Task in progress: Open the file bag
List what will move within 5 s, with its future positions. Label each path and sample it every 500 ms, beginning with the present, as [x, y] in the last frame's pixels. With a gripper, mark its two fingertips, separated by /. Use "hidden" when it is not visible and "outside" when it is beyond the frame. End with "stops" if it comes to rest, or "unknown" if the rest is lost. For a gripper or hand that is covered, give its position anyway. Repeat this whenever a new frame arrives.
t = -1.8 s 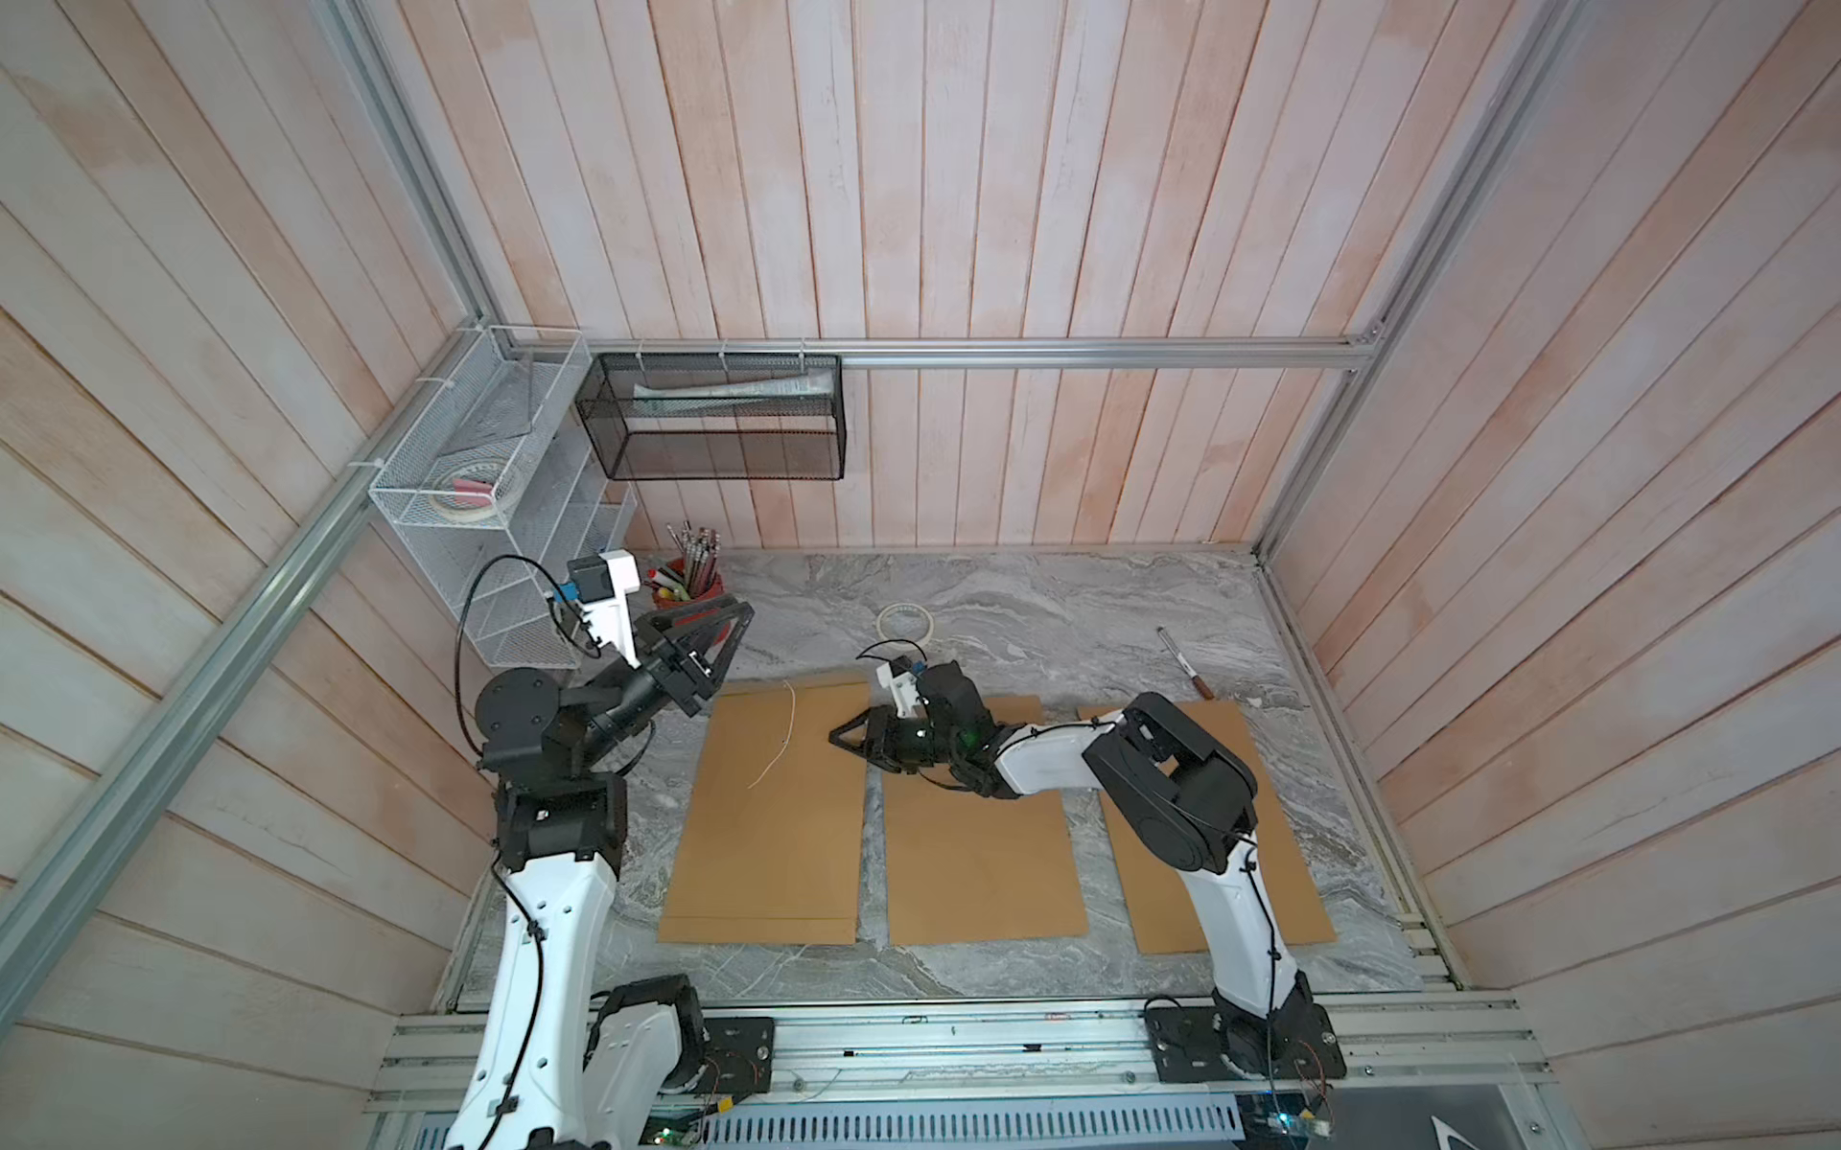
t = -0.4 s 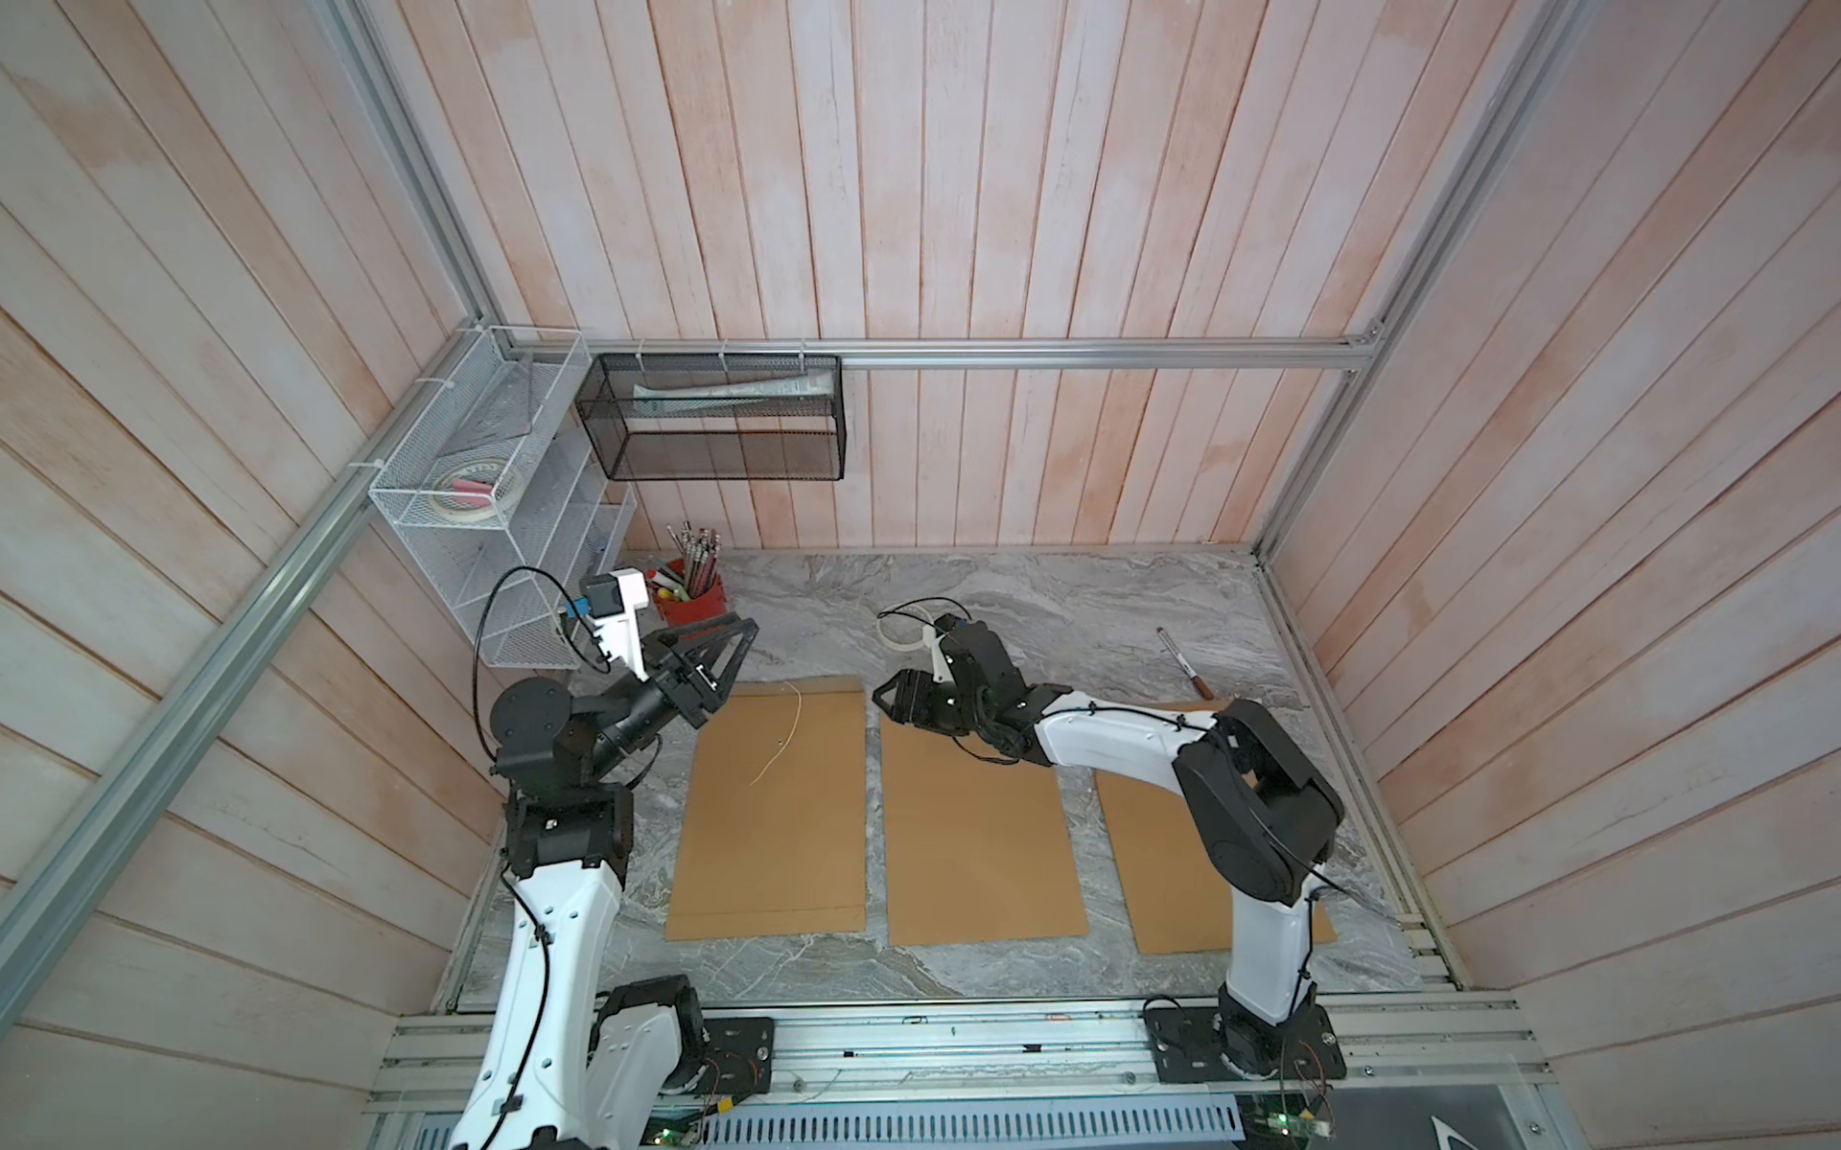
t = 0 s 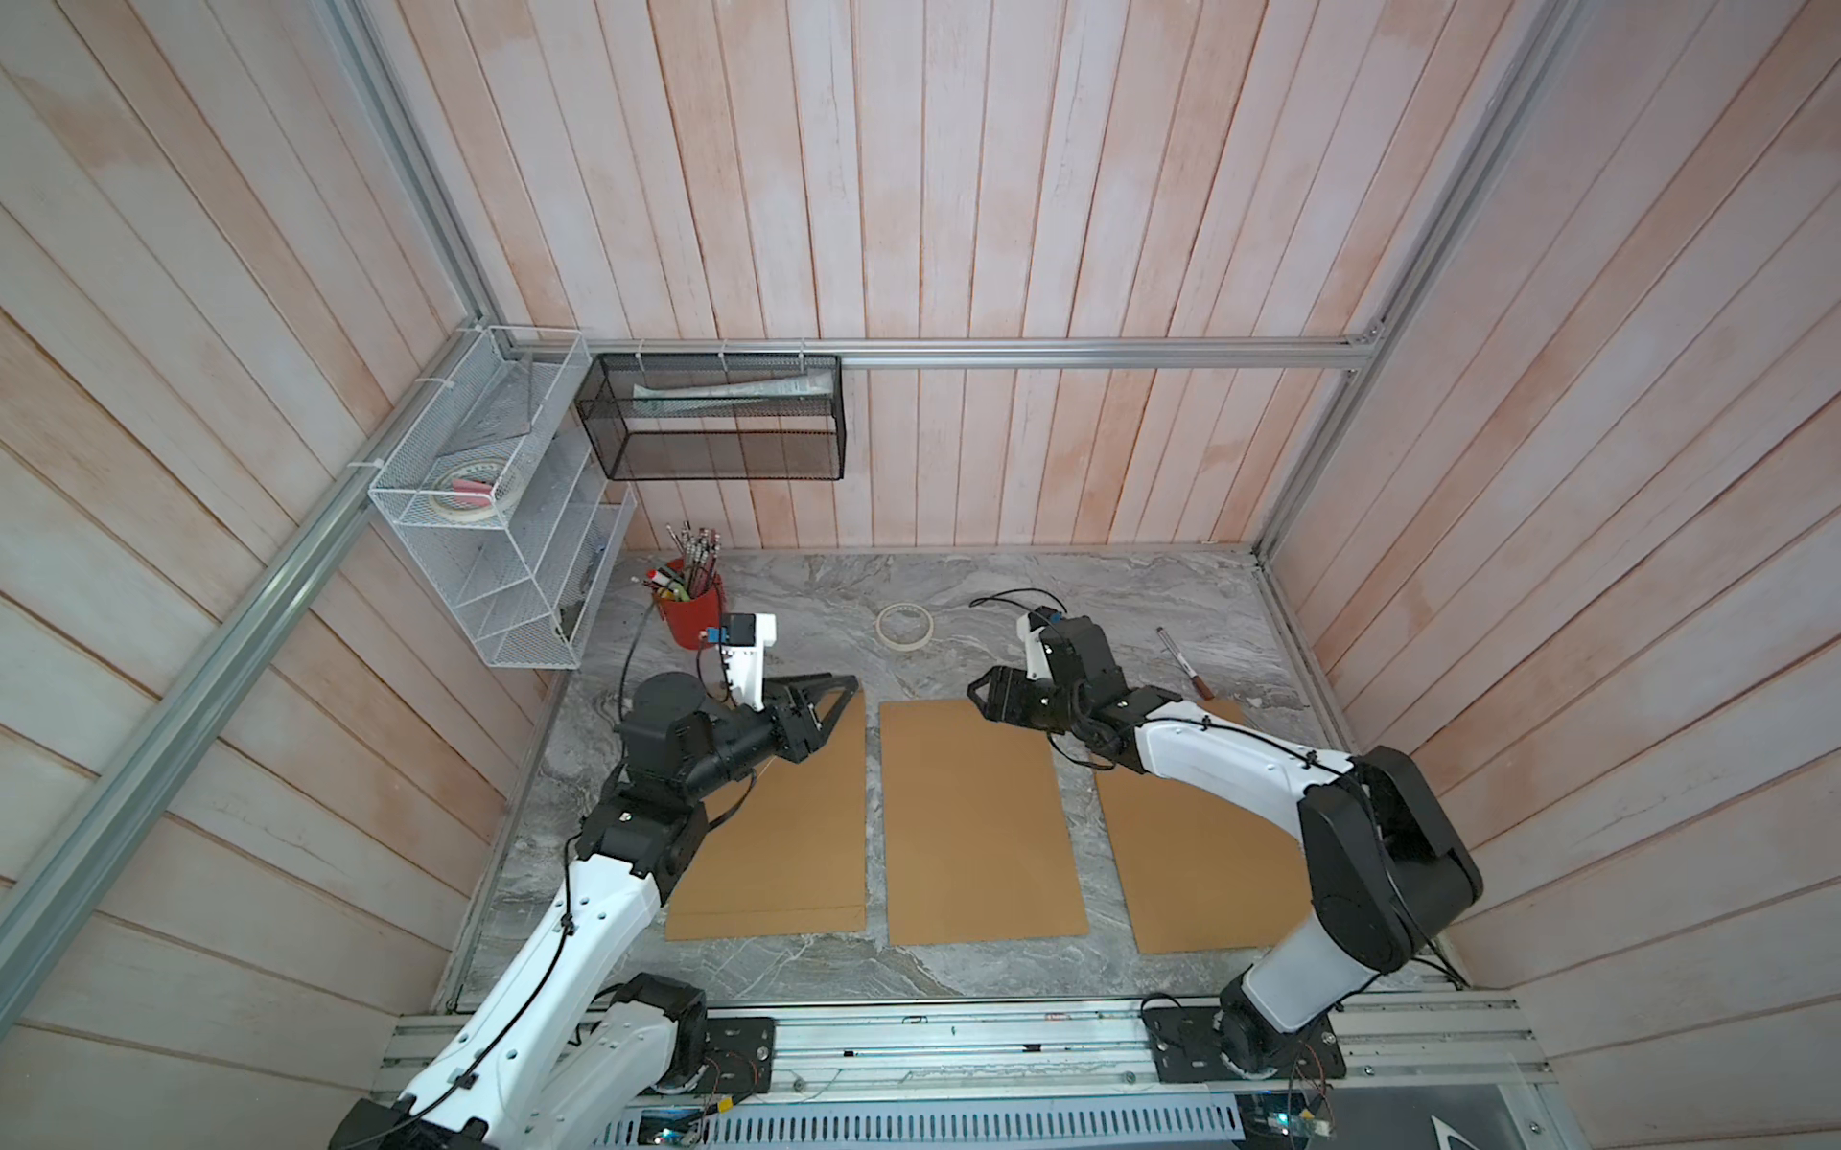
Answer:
brown paper file bag: [975, 816] [975, 816] [975, 816] [976, 815] [977, 814] [979, 813] [982, 811] [988, 808] [992, 802] [1000, 784] [1014, 754]
robot's left gripper: [831, 677]/[854, 682] [886, 785]/[919, 786] [892, 792]/[922, 791] [905, 804]/[921, 803] [913, 802]/[922, 801] [914, 800]/[922, 799] [917, 797]/[925, 796] [923, 793]/[930, 792] [926, 791]/[933, 790] [928, 791]/[937, 789] [937, 765]/[971, 760]
robot's right gripper: [968, 690]/[1001, 697] [1014, 744]/[1046, 753] [1037, 790]/[1068, 804] [1044, 829]/[1076, 848] [1051, 863]/[1085, 885] [1051, 878]/[1085, 901] [1050, 885]/[1085, 907] [1047, 867]/[1078, 888] [1050, 841]/[1071, 859] [1057, 834]/[1061, 838] [1057, 785]/[1057, 786]

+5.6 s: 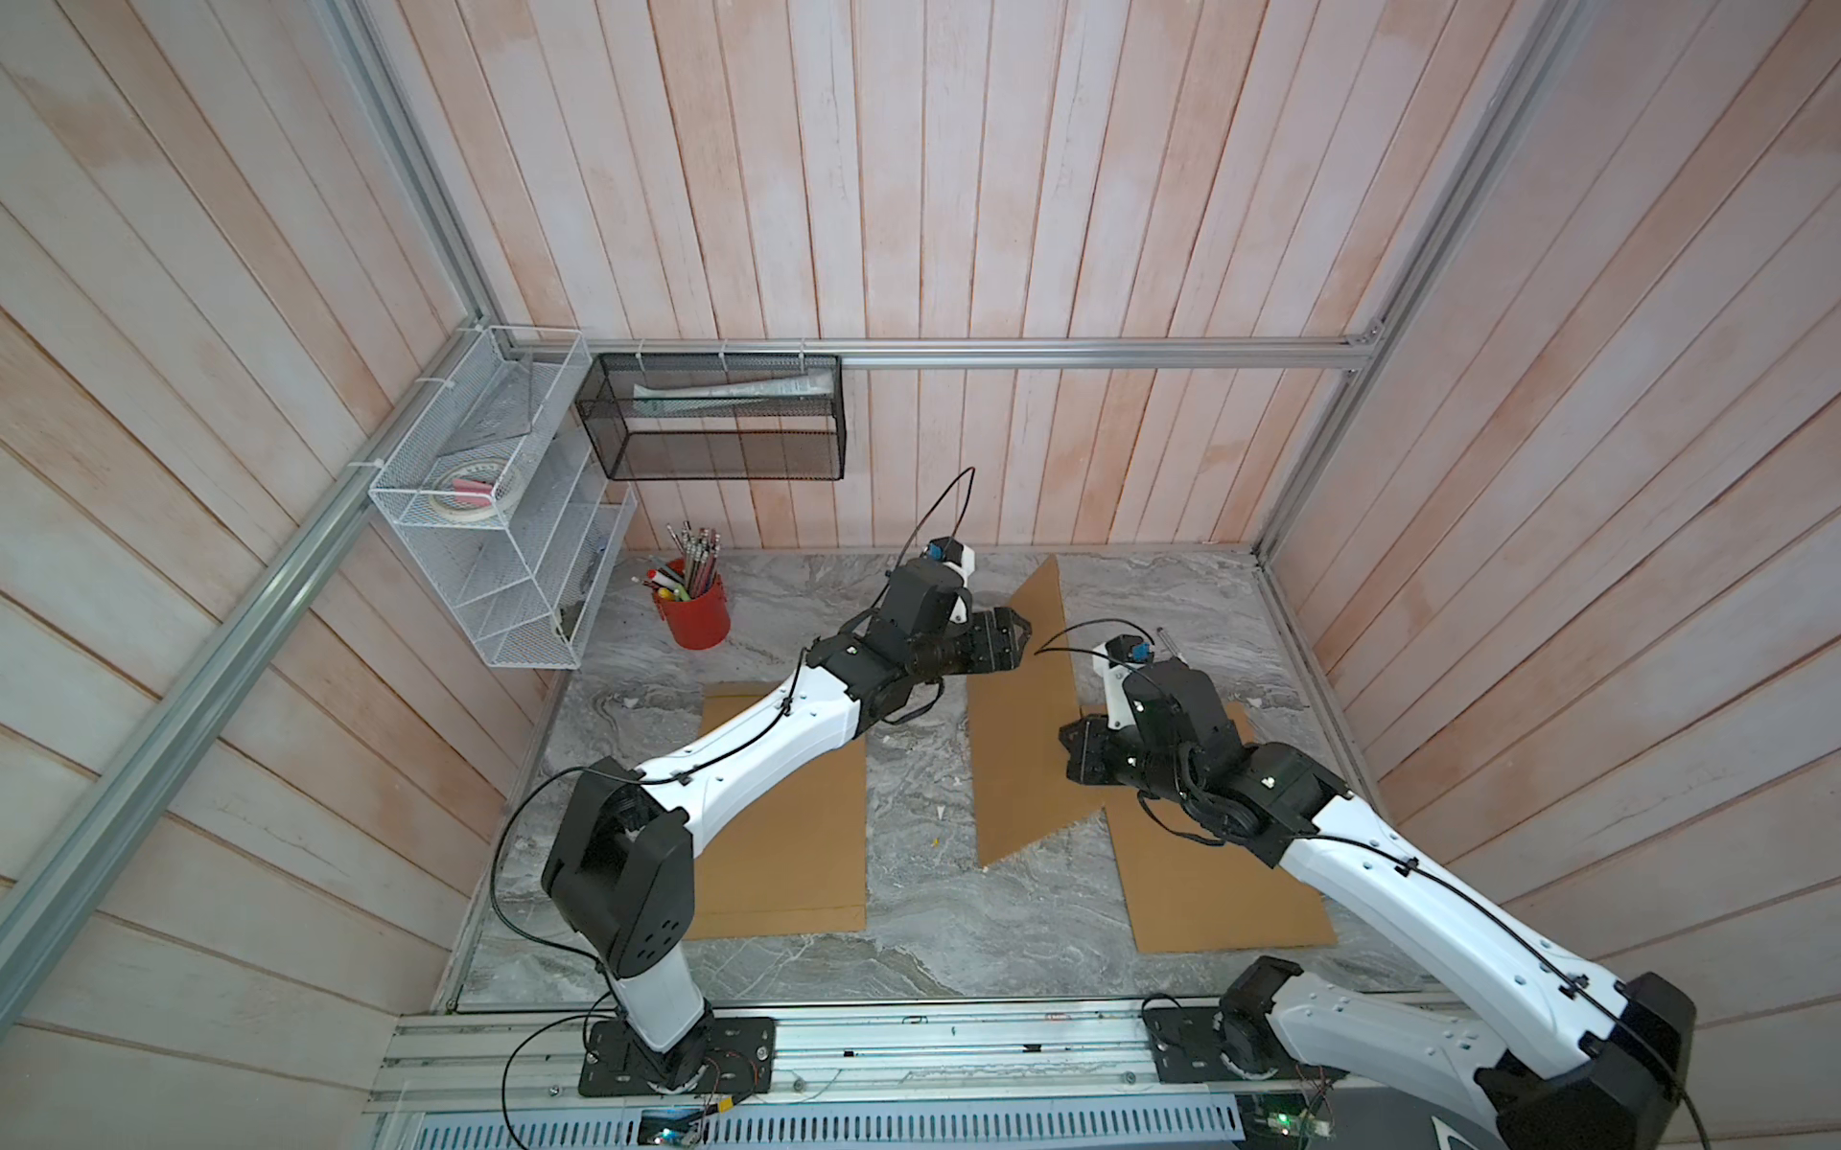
brown paper file bag: [1030, 719] [1023, 711] [1018, 704] [1017, 704] [1017, 694] [994, 655] [977, 628] [984, 647] [988, 667] stops
robot's left gripper: [976, 635]/[1030, 630] [997, 600]/[1057, 598] [994, 592]/[1046, 593] [1005, 592]/[1027, 593] [1011, 588]/[1016, 588] [991, 556]/[992, 556] [953, 543]/[954, 543] [944, 575]/[944, 575] [936, 593]/[937, 593] stops
robot's right gripper: [1063, 732]/[1064, 732] [1038, 722]/[1039, 722] [1027, 714]/[1028, 714] [1021, 713]/[1021, 713] [1005, 713]/[1019, 710] [998, 718]/[1034, 712] [1062, 678]/[1094, 683] [1096, 628]/[1121, 636] [1096, 613]/[1113, 615] [1084, 614]/[1096, 612] [1087, 615]/[1094, 607]

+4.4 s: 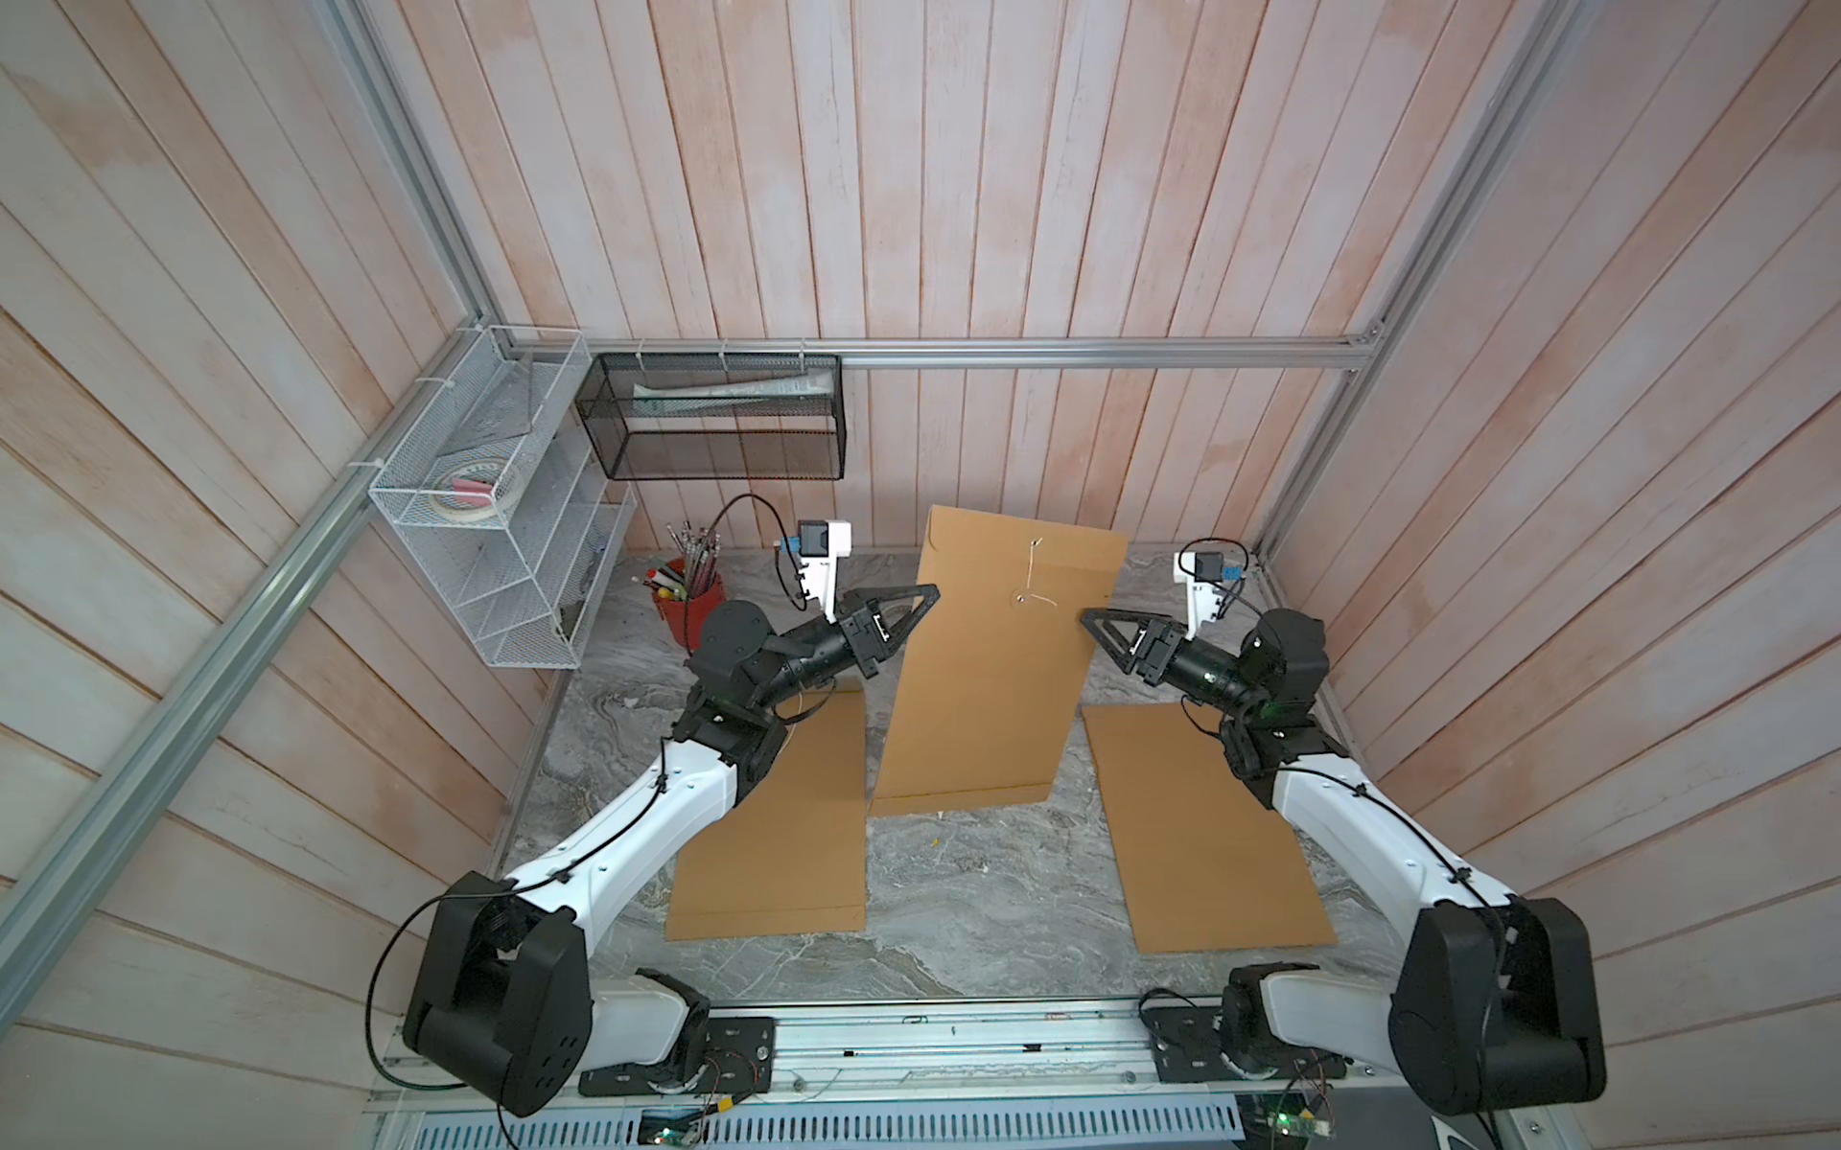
brown paper file bag: [992, 667] [990, 667] [987, 671] [987, 671] [993, 668] [993, 672] [982, 682] [972, 681] [957, 666] [938, 662] [929, 661]
robot's left gripper: [935, 591]/[935, 591] [928, 591]/[928, 591] [925, 596]/[925, 596] [922, 598]/[922, 598] [909, 593]/[909, 593] [910, 593]/[914, 597] [916, 593]/[917, 594] [911, 589]/[912, 589] [902, 574]/[903, 574] stops
robot's right gripper: [1085, 615]/[1099, 614] [1086, 614]/[1094, 607] [1086, 601]/[1096, 588] [1077, 600]/[1083, 586] [1070, 611]/[1070, 607] [1062, 613]/[1062, 612] [1049, 620]/[1049, 619] [1056, 622]/[1062, 608] [1046, 608]/[1063, 595] [1059, 595]/[1091, 579] [1013, 604]/[1030, 588]

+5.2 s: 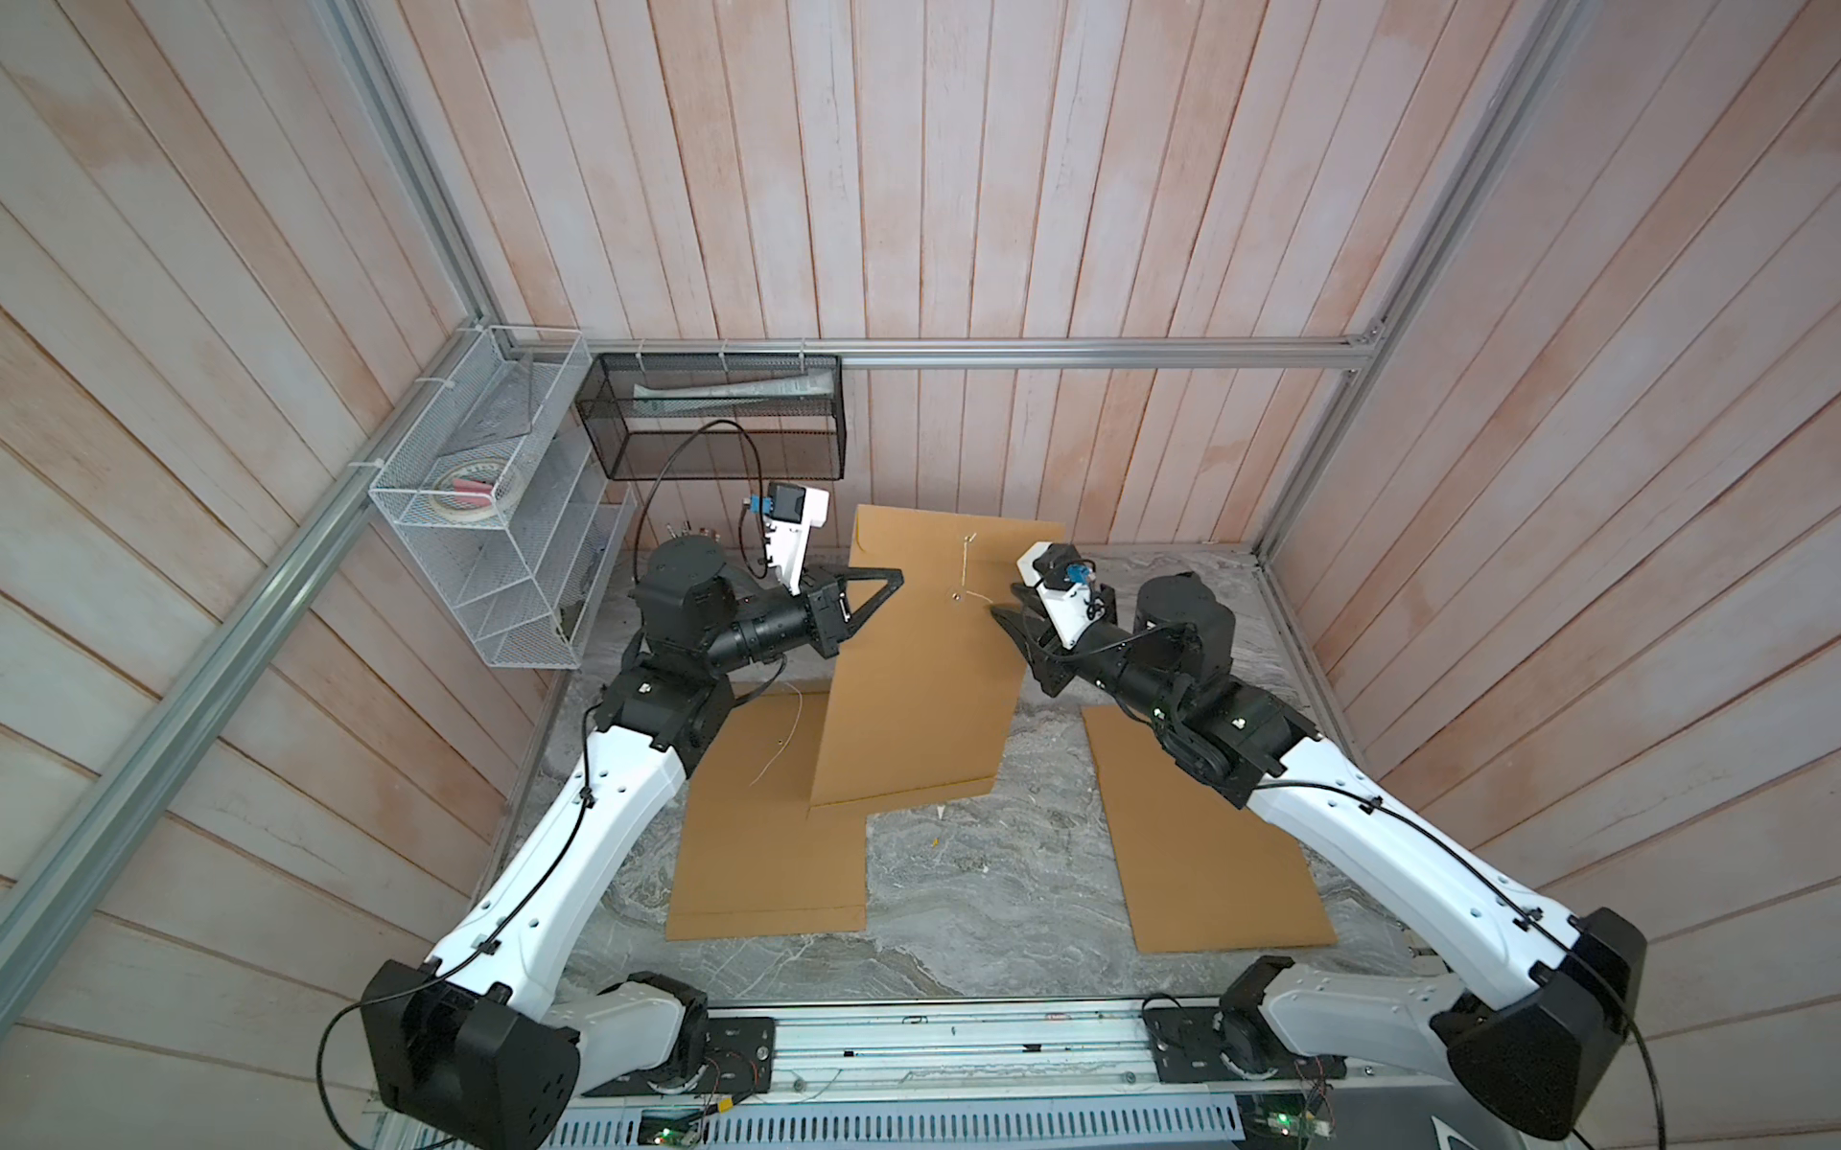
brown paper file bag: [932, 661] [926, 664] [910, 667] [903, 657] [896, 647] [904, 652] [918, 663] stops
robot's right gripper: [994, 609]/[1013, 590] [974, 607]/[995, 585] [959, 605]/[971, 592] [952, 604]/[963, 591] [952, 595]/[963, 583] [953, 586]/[954, 585] [958, 578]/[959, 578] [962, 574]/[962, 573] [963, 577]/[963, 576] [972, 577]/[981, 569] [973, 564]/[994, 554]

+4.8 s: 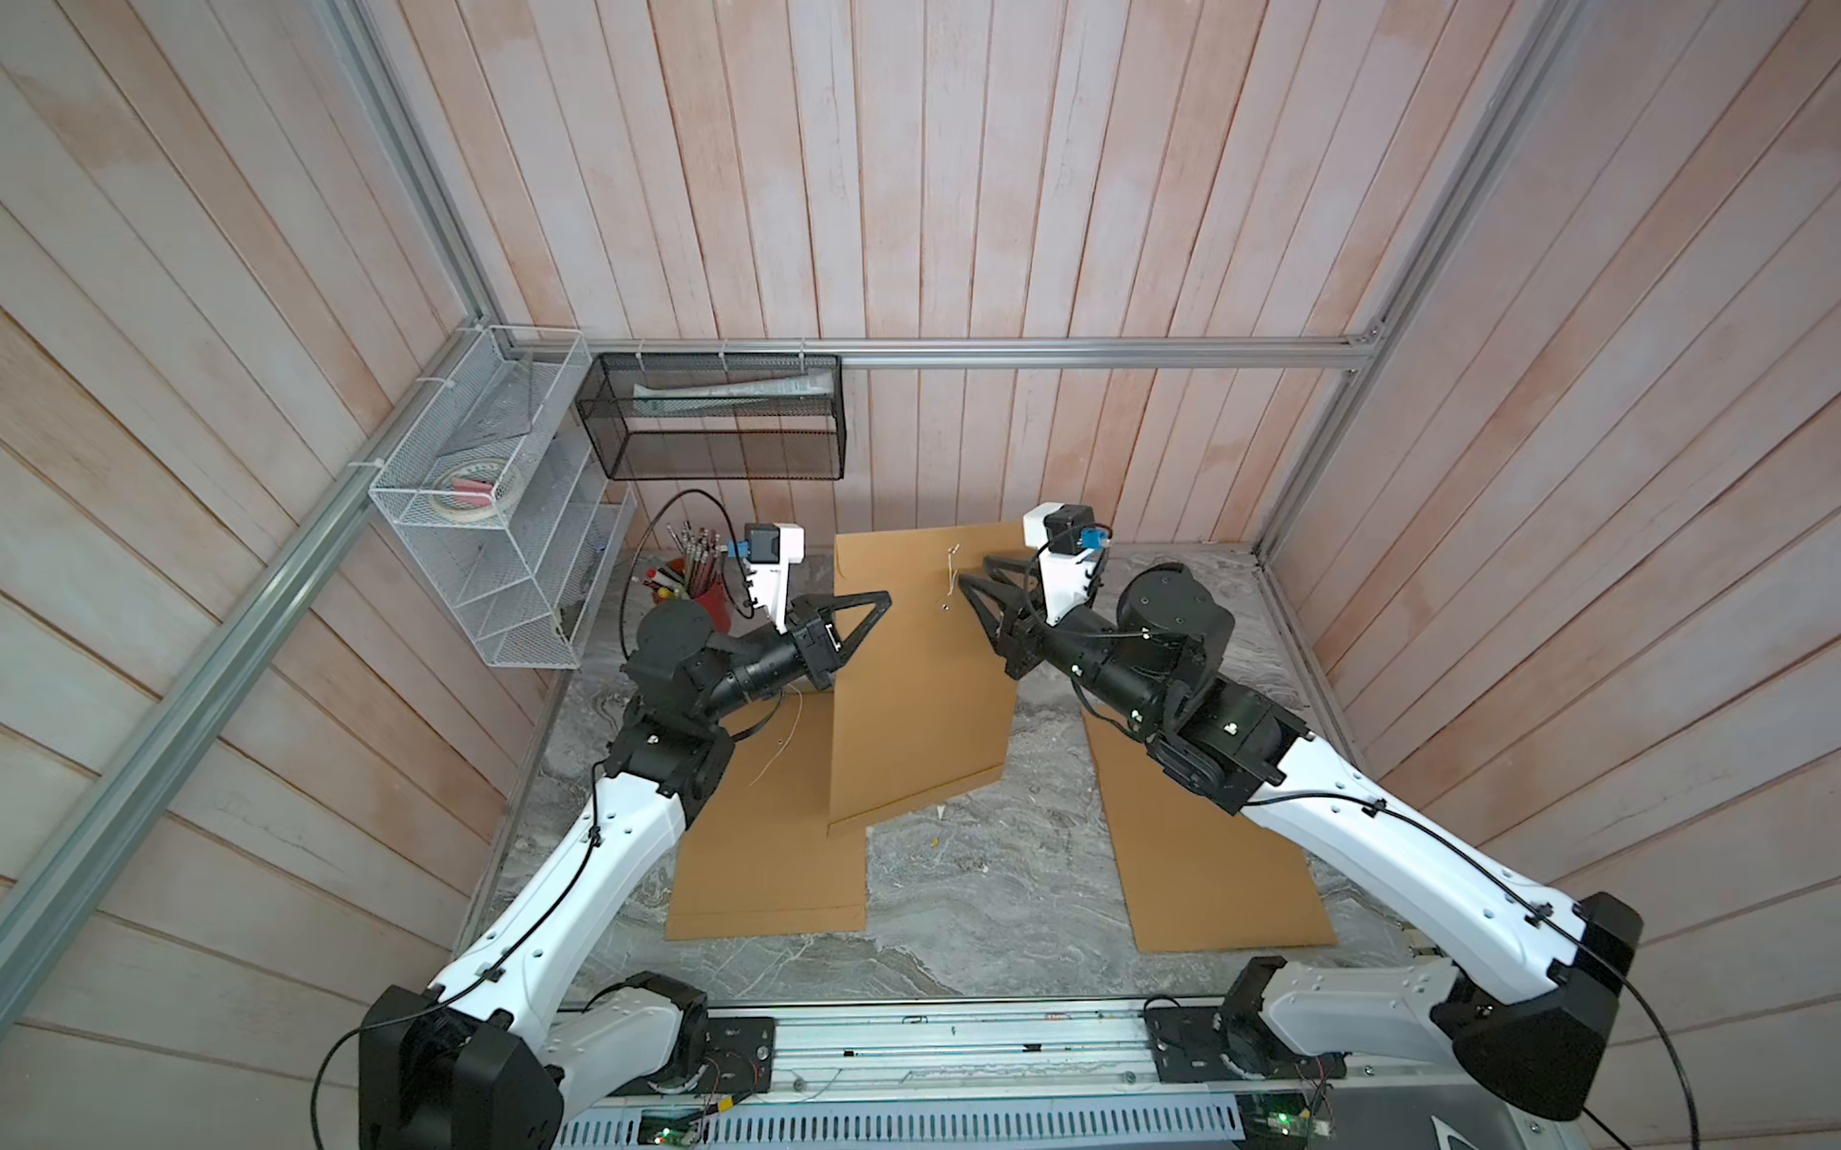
robot's right gripper: [962, 577]/[985, 563] [961, 568]/[980, 562] [941, 577]/[955, 572] [938, 570]/[943, 568] [941, 568]/[942, 568] [938, 570]/[939, 570] [936, 571]/[937, 571] [960, 573]/[961, 572] [947, 577]/[947, 576] [919, 583]/[919, 583] [924, 605]/[924, 605]

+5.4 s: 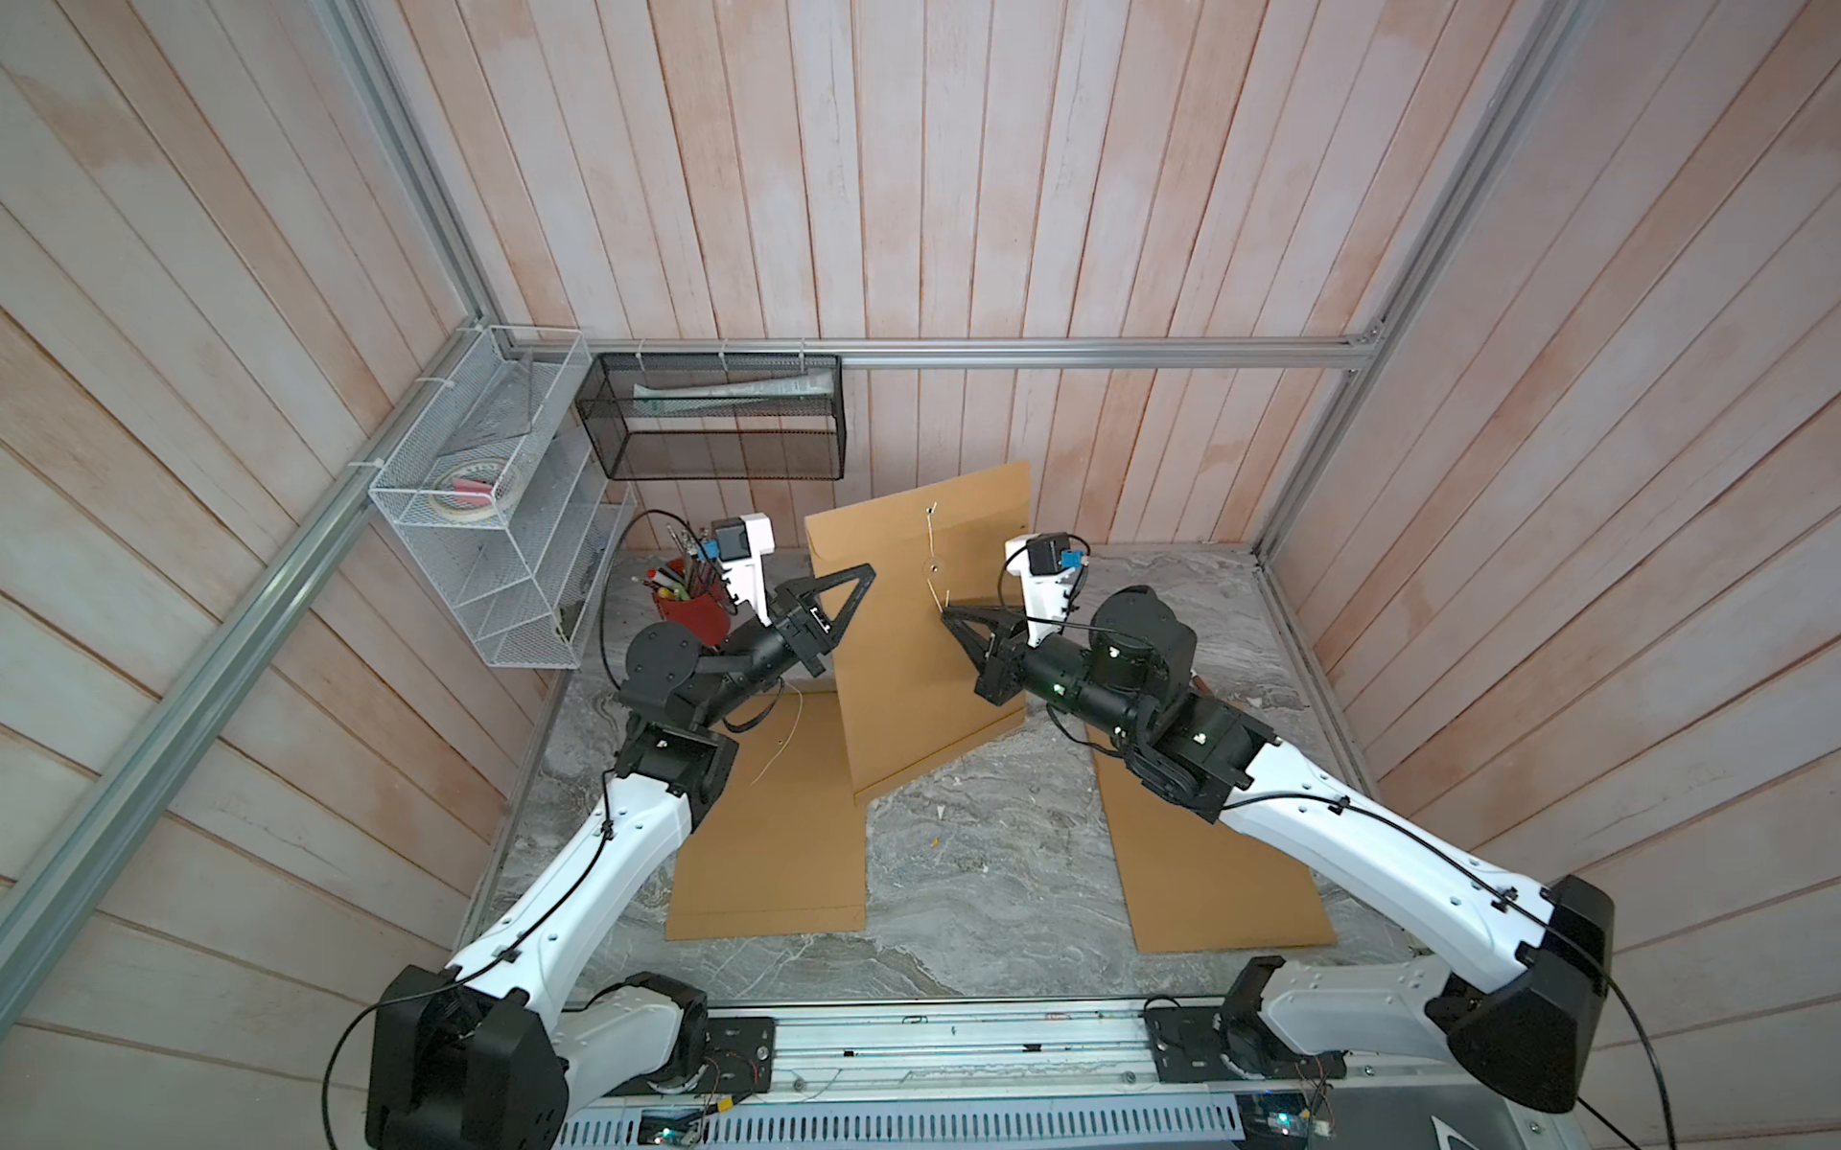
robot's right gripper: [946, 612]/[946, 612] [988, 581]/[989, 581] [980, 535]/[981, 535] [933, 548]/[934, 548] [895, 568]/[895, 568] [882, 581]/[882, 581] [897, 613]/[897, 613] [923, 637]/[923, 637] [973, 610]/[974, 610] [1017, 589]/[1017, 589] [1055, 552]/[1055, 552]

